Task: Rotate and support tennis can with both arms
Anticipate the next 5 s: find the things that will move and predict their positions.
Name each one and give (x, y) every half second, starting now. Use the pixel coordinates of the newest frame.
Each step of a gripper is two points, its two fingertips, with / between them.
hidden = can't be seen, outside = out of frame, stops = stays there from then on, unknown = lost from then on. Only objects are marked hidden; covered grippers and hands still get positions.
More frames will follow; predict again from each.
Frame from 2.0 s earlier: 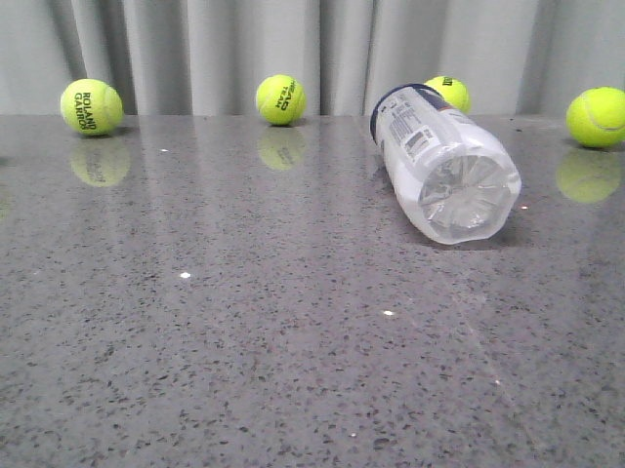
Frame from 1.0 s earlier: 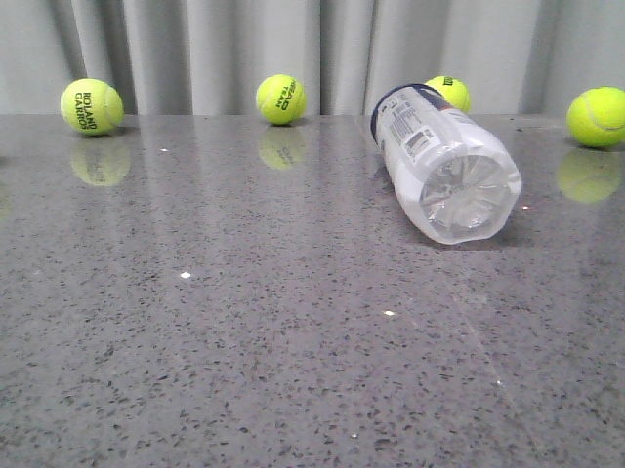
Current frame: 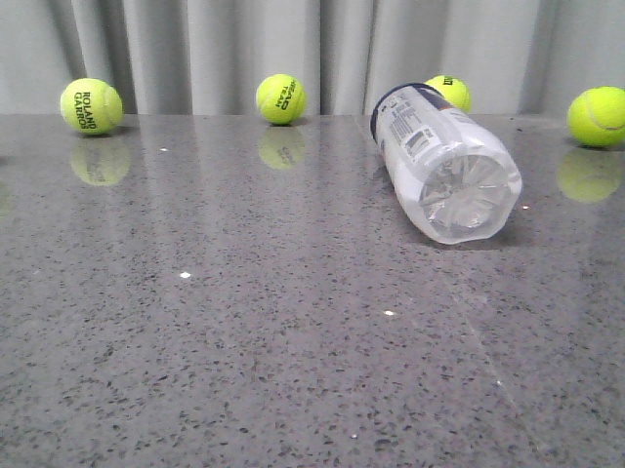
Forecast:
white tennis ball can with blue rim: (441, 158) (441, 158) (441, 158) (441, 158) (441, 158) (445, 159) (447, 158) (391, 134) (334, 110) (311, 129) (310, 157)
robot's right gripper: outside outside outside outside/(569, 0) (384, 73)/(457, 96) (372, 136)/(442, 154) (376, 138)/(434, 152) (311, 66)/(349, 62) (283, 86)/(274, 58) (283, 167)/(273, 140) (280, 174)/(276, 143)

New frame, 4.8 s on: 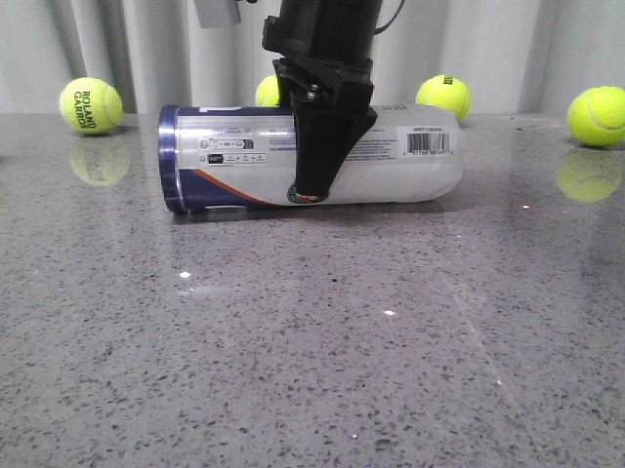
robot's left gripper: outside outside outside outside outside outside outside outside outside outside (45, 126)/(86, 86)
robot's right gripper: (282, 173)/(275, 144) (279, 173)/(276, 142) (275, 61)/(288, 37) outside (522, 25)/(522, 25) outside outside outside outside outside outside

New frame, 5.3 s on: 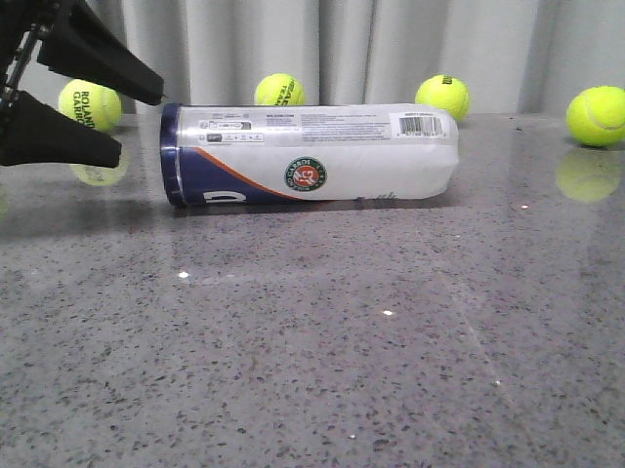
white tennis ball can with blue rim: (310, 154) (310, 154) (319, 149) (311, 128) (278, 83) (246, 39) (227, 41) (222, 65) (235, 61) (268, 54) (292, 50)
robot's left gripper: (93, 148)/(125, 103) (168, 140)/(194, 92) (203, 136)/(223, 86) (217, 101)/(219, 93) (221, 11)/(222, 5) outside outside outside outside outside outside

